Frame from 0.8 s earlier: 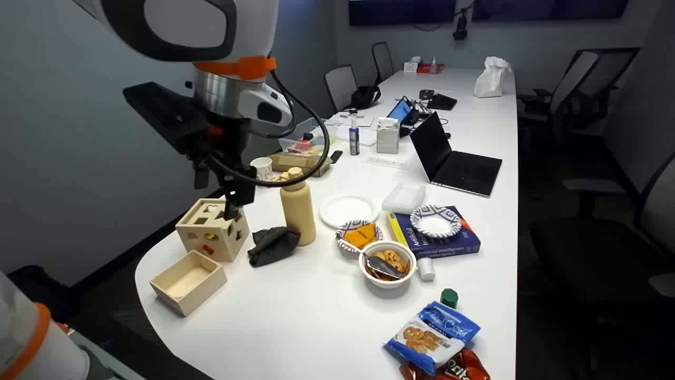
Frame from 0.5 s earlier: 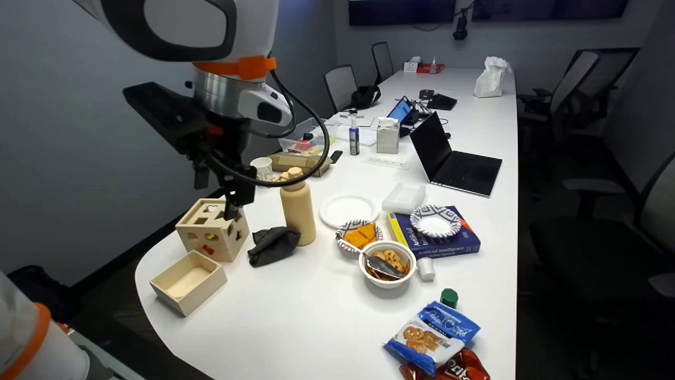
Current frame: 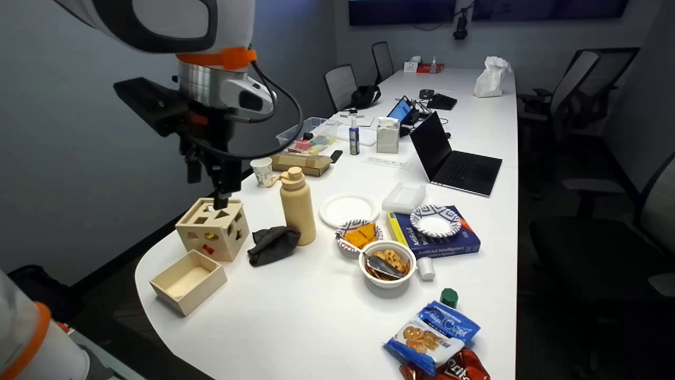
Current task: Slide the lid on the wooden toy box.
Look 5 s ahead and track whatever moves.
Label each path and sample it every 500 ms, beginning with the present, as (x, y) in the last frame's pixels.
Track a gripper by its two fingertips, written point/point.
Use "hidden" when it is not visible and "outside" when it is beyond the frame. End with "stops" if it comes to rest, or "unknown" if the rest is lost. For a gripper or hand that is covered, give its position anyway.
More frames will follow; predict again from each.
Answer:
gripper: (221, 209)/(196, 186) (185, 184)/(167, 171) (185, 188)/(168, 182) (208, 192)/(188, 194) (215, 202)/(195, 205) (219, 212)/(199, 215) (223, 217)/(204, 220) (227, 221)/(208, 225) (231, 220)/(212, 224) (235, 220)/(217, 224) (239, 220)/(221, 224)

